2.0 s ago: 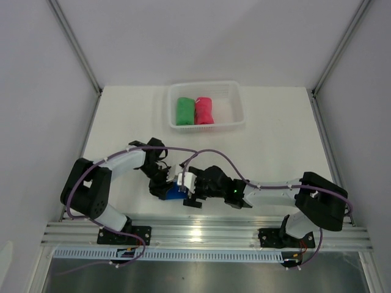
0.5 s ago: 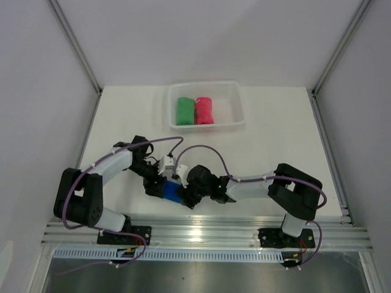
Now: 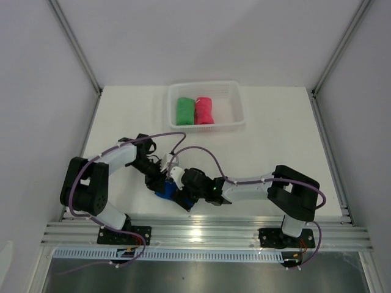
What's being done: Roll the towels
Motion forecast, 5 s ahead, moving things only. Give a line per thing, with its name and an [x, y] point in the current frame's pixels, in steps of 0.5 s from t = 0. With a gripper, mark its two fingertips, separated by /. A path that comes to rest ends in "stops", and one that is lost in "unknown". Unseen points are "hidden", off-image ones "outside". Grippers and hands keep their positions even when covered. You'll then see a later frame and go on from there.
blue rolled towel: [174, 193] [173, 193] [174, 193] [175, 191] [182, 187] [194, 180] [206, 173] [227, 114] [222, 104] [220, 108] [220, 109]
robot's left gripper: [164, 188]/[165, 193] [161, 185]/[163, 196] [150, 173]/[156, 186] [146, 164]/[153, 177] [145, 164]/[153, 177] [145, 164]/[153, 177] [145, 164]/[153, 176] [145, 164]/[153, 176] [143, 164]/[152, 174] stops
robot's right gripper: [179, 203]/[188, 187] [173, 201]/[179, 189] [172, 197]/[177, 189] [176, 197]/[181, 191] [181, 194]/[187, 189] [192, 186]/[199, 182] [203, 177]/[210, 173] [226, 122]/[235, 120] [222, 108]/[229, 106] [222, 115]/[229, 112] [217, 118]/[227, 116]

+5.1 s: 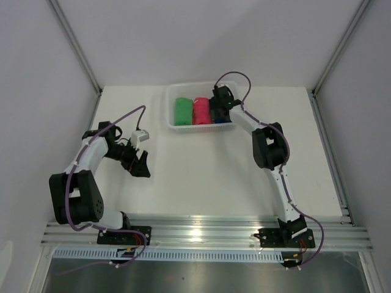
robot's left gripper: [141, 166]/[150, 175] [141, 166]/[150, 175] [141, 167]/[149, 176] [136, 163]/[147, 172] [119, 157]/[135, 164] [118, 162]/[136, 167] stops
robot's right gripper: [216, 118]/[228, 116] [213, 114]/[227, 111] [214, 109]/[229, 106] [241, 90]/[263, 88] [276, 142]/[296, 150] [265, 139]/[284, 146] [251, 116]/[265, 123] [249, 105]/[258, 108] [241, 114]/[248, 118] [242, 119]/[244, 121] [240, 123]/[244, 127]

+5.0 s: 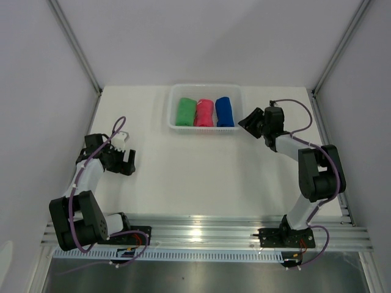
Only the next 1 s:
robot's right gripper: [240, 122]/[246, 128] [276, 97]/[293, 106] [287, 139]/[305, 148]

